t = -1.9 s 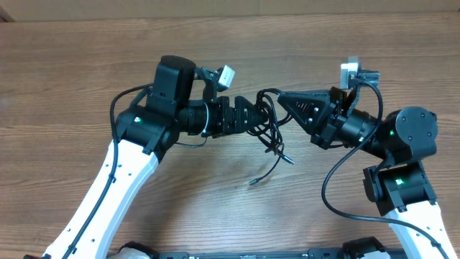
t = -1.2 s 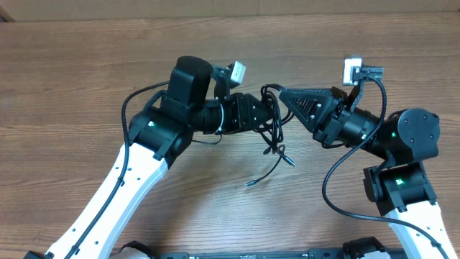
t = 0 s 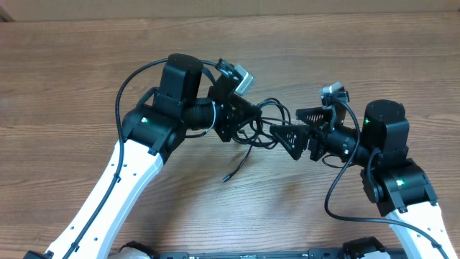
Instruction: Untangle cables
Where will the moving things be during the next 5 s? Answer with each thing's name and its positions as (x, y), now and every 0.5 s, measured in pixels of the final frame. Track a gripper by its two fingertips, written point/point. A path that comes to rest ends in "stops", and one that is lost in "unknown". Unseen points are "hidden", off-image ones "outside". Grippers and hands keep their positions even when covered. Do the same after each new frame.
short black cable with silver plug: (263, 129) (270, 138) (271, 146) (285, 140) (286, 138) (286, 138) (286, 138) (286, 138) (292, 141) (290, 134) (287, 133)
long black cable with silver plugs: (257, 137) (269, 142) (277, 145) (294, 146) (297, 145) (299, 142) (299, 142) (299, 142) (303, 144) (295, 126) (292, 121)
black USB cable with black plugs: (262, 130) (268, 139) (267, 149) (280, 144) (282, 143) (282, 143) (282, 143) (282, 143) (289, 146) (288, 139) (287, 137)
robot's left gripper: (260, 113)/(260, 113) (274, 140)/(274, 140) (252, 123)/(252, 123) (219, 104)/(219, 104) (239, 129)/(257, 143) (258, 141)/(279, 146) (268, 147)/(292, 151) (272, 143)/(295, 147) (291, 152)/(291, 152) (286, 129)/(286, 129) (265, 121)/(265, 121)
robot's right gripper: (273, 128)/(296, 113) (299, 104)/(331, 110) (322, 107)/(357, 120) (325, 117)/(362, 129) (309, 154)/(343, 166) (320, 141)/(348, 165) (336, 127)/(356, 157) (336, 127)/(356, 156) (335, 128)/(356, 157) (310, 125)/(335, 139) (295, 129)/(314, 129)

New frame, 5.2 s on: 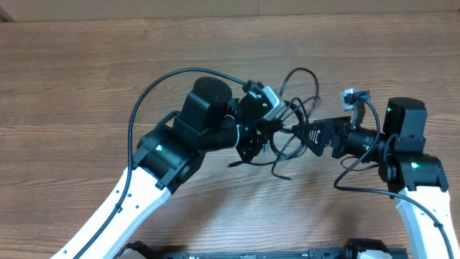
short black cable with silver plug: (287, 134) (297, 143) (298, 149) (279, 153) (264, 155) (255, 157) (252, 158) (252, 158) (246, 161) (251, 147) (252, 140)
long black cable with silver plugs: (291, 121) (299, 142) (303, 149) (282, 148) (269, 145) (268, 137) (267, 135) (267, 135) (264, 135) (266, 126) (267, 124)
black USB cable with black plugs: (286, 137) (296, 148) (297, 154) (278, 158) (263, 160) (255, 160) (252, 160) (252, 160) (247, 162) (253, 146) (255, 139)
robot's left gripper: (281, 125)/(281, 125) (297, 153)/(297, 153) (298, 157)/(298, 157) (282, 144)/(282, 144) (271, 109)/(271, 109) (180, 130)/(216, 130) (191, 125)/(225, 126) (191, 125)/(226, 126) (192, 124)/(226, 125) (243, 134)/(253, 156) (203, 124)/(233, 134)
robot's right gripper: (294, 129)/(313, 123) (304, 109)/(330, 105) (318, 114)/(347, 126) (328, 122)/(358, 138) (320, 134)/(349, 151) (314, 135)/(342, 152) (284, 150)/(310, 153) (273, 157)/(293, 158) (260, 171)/(262, 170) (265, 147)/(265, 147) (269, 149)/(269, 149)

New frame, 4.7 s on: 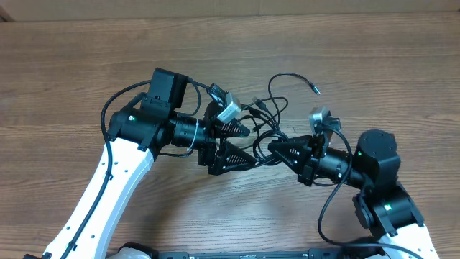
short black cable with silver plug: (256, 137) (249, 142) (255, 134) (255, 135) (245, 131) (246, 133) (238, 129) (242, 130) (247, 134) (238, 132) (239, 135)
long black cable with silver plugs: (270, 120) (264, 127) (269, 121) (268, 122) (261, 120) (263, 121) (260, 115) (263, 116) (267, 120) (262, 113) (265, 114)
black USB cable with black plugs: (259, 135) (252, 141) (258, 133) (258, 133) (251, 132) (253, 131) (246, 122) (250, 124) (256, 128) (247, 121) (250, 123)
robot's left gripper: (248, 134)/(255, 161) (225, 121)/(246, 135) (260, 128)/(264, 159) (272, 146)/(272, 146) (257, 127)/(257, 127) (270, 124)/(270, 124) (258, 110)/(258, 110) (254, 109)/(254, 109) (271, 124)/(271, 124) (243, 101)/(243, 101) (266, 120)/(266, 120)
robot's right gripper: (271, 145)/(271, 145) (270, 148)/(270, 148) (274, 138)/(274, 138) (275, 141)/(275, 141) (276, 137)/(290, 124) (279, 127)/(283, 124) (273, 138)/(273, 138) (271, 143)/(285, 128) (279, 131)/(283, 127) (273, 149)/(273, 149) (276, 134)/(285, 124)

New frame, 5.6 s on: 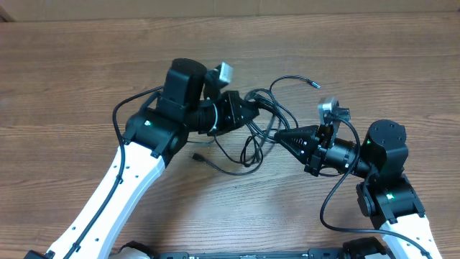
short black cable with silver plug: (243, 139) (245, 142) (246, 144) (249, 144) (252, 144) (243, 152) (226, 162) (217, 166) (216, 167) (216, 167) (319, 132)
long black cable with silver plugs: (270, 117) (271, 119) (272, 122) (274, 121) (277, 121) (267, 127) (250, 135) (243, 139) (243, 139) (243, 139) (249, 138)
black USB cable with black plugs: (257, 129) (259, 133) (262, 135) (264, 137) (267, 138) (252, 142) (225, 151) (214, 155) (214, 155) (215, 155) (221, 155)
robot's left gripper: (255, 110)/(256, 110) (241, 106)/(241, 106) (264, 121)/(264, 122) (233, 111)/(233, 111) (265, 113)/(265, 114) (201, 120)/(208, 120) (159, 128)/(197, 118) (142, 127)/(179, 115) stops
robot's right gripper: (277, 135)/(277, 135) (272, 140)/(290, 125) (280, 132)/(282, 129) (274, 144)/(283, 133) (270, 151)/(285, 132) (275, 145)/(275, 145) (264, 160)/(276, 152) (228, 199)/(242, 182) (211, 193)/(225, 175) (221, 176)/(221, 176) (278, 100)/(278, 100)

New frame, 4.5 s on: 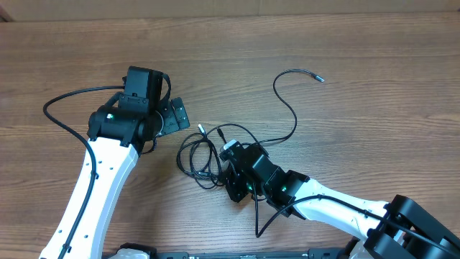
short black cable with silver plug: (216, 167) (319, 132) (393, 119) (416, 136) (341, 129) (430, 119) (433, 141) stops
long black cable with silver plugs: (243, 139) (249, 138) (253, 137) stops
black USB cable with black plugs: (215, 155) (221, 155) (225, 155) stops
robot's right gripper: (221, 176)/(221, 176) (278, 100)/(278, 100) outside outside (375, 54)/(375, 54) outside outside (387, 83)/(416, 100) (286, 123)/(314, 130) (268, 140)/(290, 150) (269, 138)/(269, 138)

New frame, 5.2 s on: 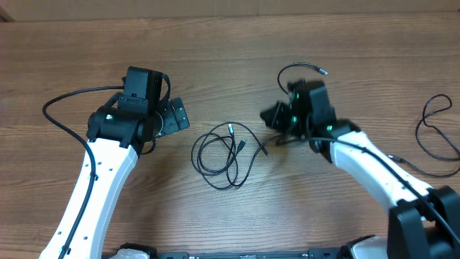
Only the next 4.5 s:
long black cable with silver plugs: (253, 133) (253, 133) (253, 133) (258, 132) (259, 133) (259, 133) (277, 106) (312, 87) (385, 125) (402, 151)
robot's right gripper: (262, 111)/(262, 111) (245, 128)/(275, 129) (217, 189)/(243, 175) (240, 175)/(241, 175) (234, 172)/(251, 164) (231, 168)/(239, 164) (241, 155)/(241, 155) (364, 57)/(364, 57) outside outside

